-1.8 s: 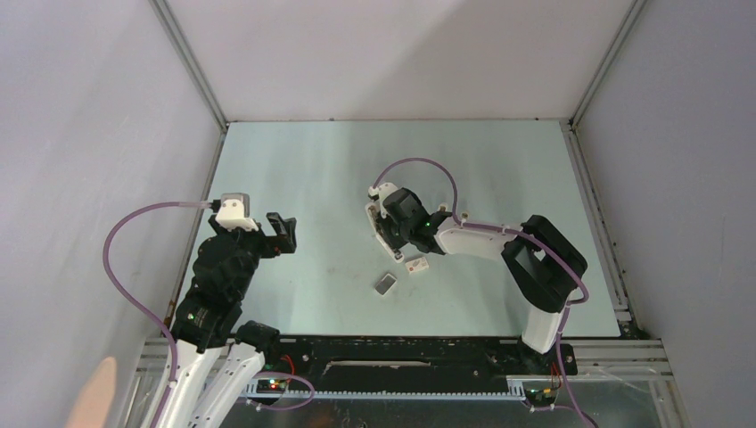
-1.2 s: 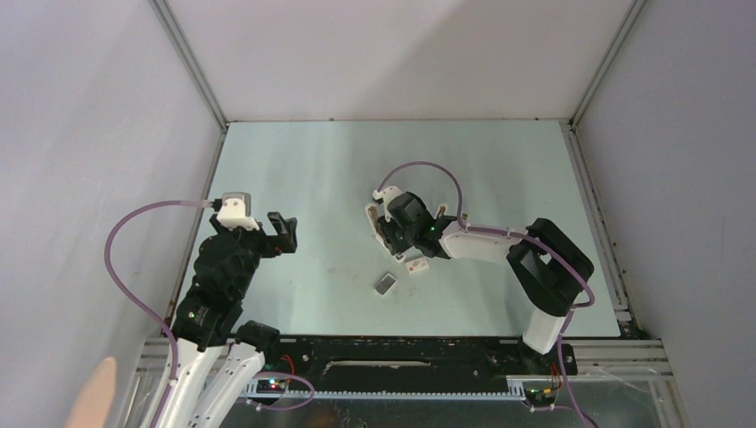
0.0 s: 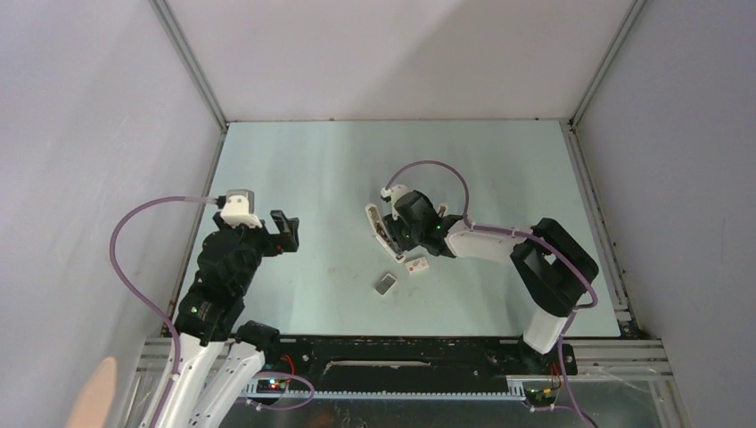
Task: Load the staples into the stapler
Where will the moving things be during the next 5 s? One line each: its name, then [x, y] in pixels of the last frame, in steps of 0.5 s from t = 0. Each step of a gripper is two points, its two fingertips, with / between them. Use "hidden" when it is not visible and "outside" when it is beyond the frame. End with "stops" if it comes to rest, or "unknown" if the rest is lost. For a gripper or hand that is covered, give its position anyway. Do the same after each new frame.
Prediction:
robot's left gripper: [260, 220]/[296, 218] [274, 221]/[308, 216] [314, 208]/[340, 198] [348, 200]/[366, 192] [367, 204]/[374, 201] [368, 208]/[378, 205] [367, 212]/[378, 210] [366, 207]/[374, 205] [367, 206]/[373, 206] [376, 221]/[382, 223] [388, 235]/[392, 236]
robot's right gripper: [393, 242]/[403, 236] [396, 244]/[406, 238] [394, 252]/[404, 245] [397, 253]/[402, 249] [397, 252]/[400, 249] stops

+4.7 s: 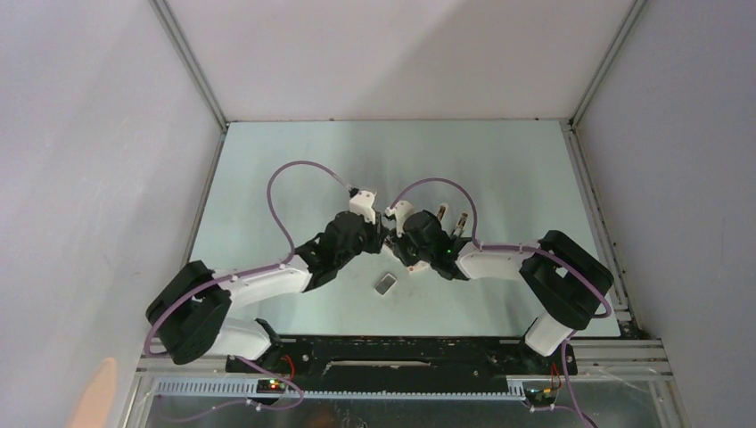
large white stapler: [389, 244] [386, 246] [385, 246] [385, 246] [385, 246] [385, 246] [396, 241] [475, 214] [544, 245] [554, 249] [554, 249]
robot's left gripper: [382, 228]/[388, 230] [385, 236]/[391, 237] [344, 235]/[370, 235] [281, 236]/[316, 234] [272, 238]/[309, 244] [270, 239]/[307, 243] [266, 235]/[302, 235] [263, 235]/[299, 236] stops
robot's right gripper: [395, 251]/[398, 249] [392, 253]/[395, 251] [388, 262]/[399, 252] [385, 251]/[400, 240] [387, 251]/[397, 243] [389, 255]/[395, 250] [392, 249]/[398, 244] [488, 215]/[496, 215] [549, 250]/[556, 255] [544, 252]/[553, 259] [519, 228]/[542, 239]

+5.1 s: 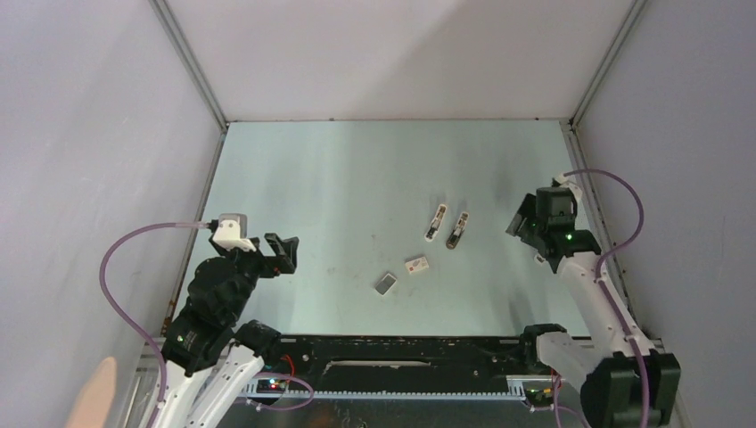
robot's right gripper: [514, 227]/[537, 238] [457, 244]/[481, 242] [435, 264]/[455, 254] [387, 278]/[402, 264] [377, 287]/[389, 274] [376, 289]/[385, 279] [379, 291]/[385, 284] [376, 291]/[381, 285] [377, 290]/[384, 282] stops

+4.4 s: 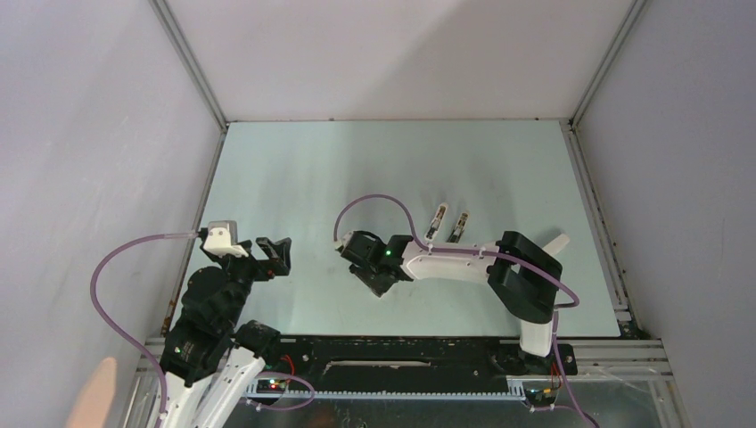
small white stapler: [436, 222] [436, 222] [436, 222] [436, 222] [436, 222] [436, 222] [436, 222] [436, 222] [431, 224] [414, 231] [398, 238]
strip of staples: hidden hidden hidden [400, 283] [407, 293] [418, 291] stops
robot's right gripper: [378, 288]/[383, 282] [378, 285]/[380, 283] [382, 283]/[382, 283] [397, 278]/[397, 278] [407, 289]/[407, 289] [417, 286]/[419, 287] [426, 282]/[435, 283] [431, 241]/[455, 243] [426, 223]/[451, 225] [431, 223]/[445, 225] [402, 233]/[411, 232]

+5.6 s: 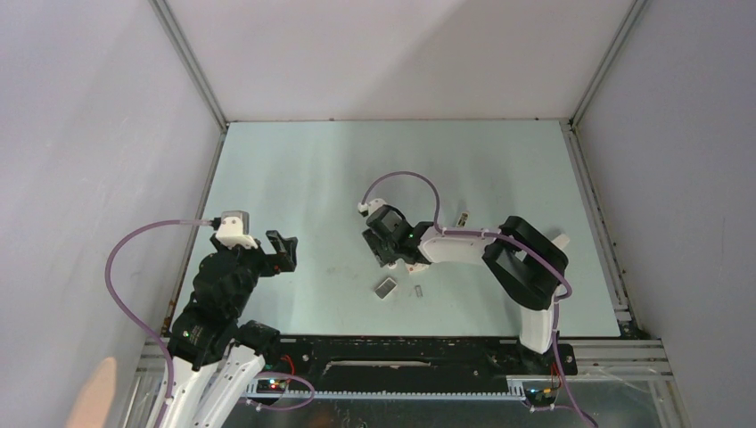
robot's right gripper: [379, 256]/[390, 249] [387, 257]/[406, 247] [414, 281]/[431, 276] [415, 288]/[425, 285] [416, 288]/[419, 287] [410, 279]/[413, 278] [389, 248]/[392, 247] stops

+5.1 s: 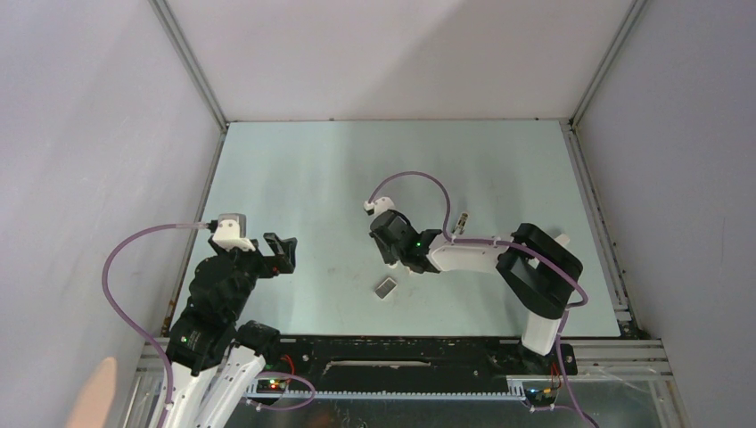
robot's left gripper: [258, 240]/[294, 238] [259, 240]/[294, 238] [259, 240]/[294, 238] [259, 240]/[295, 238] [292, 238]/[320, 232] [333, 228]/[354, 221] [359, 227]/[372, 222] [372, 228]/[377, 227] [375, 229]/[379, 228] [375, 236]/[380, 235] [380, 244]/[385, 245]
robot's right gripper: [385, 248]/[387, 246] [382, 249]/[389, 245] [383, 244]/[391, 239] [386, 249]/[397, 243] [393, 267]/[403, 260] [393, 263]/[399, 259] stops

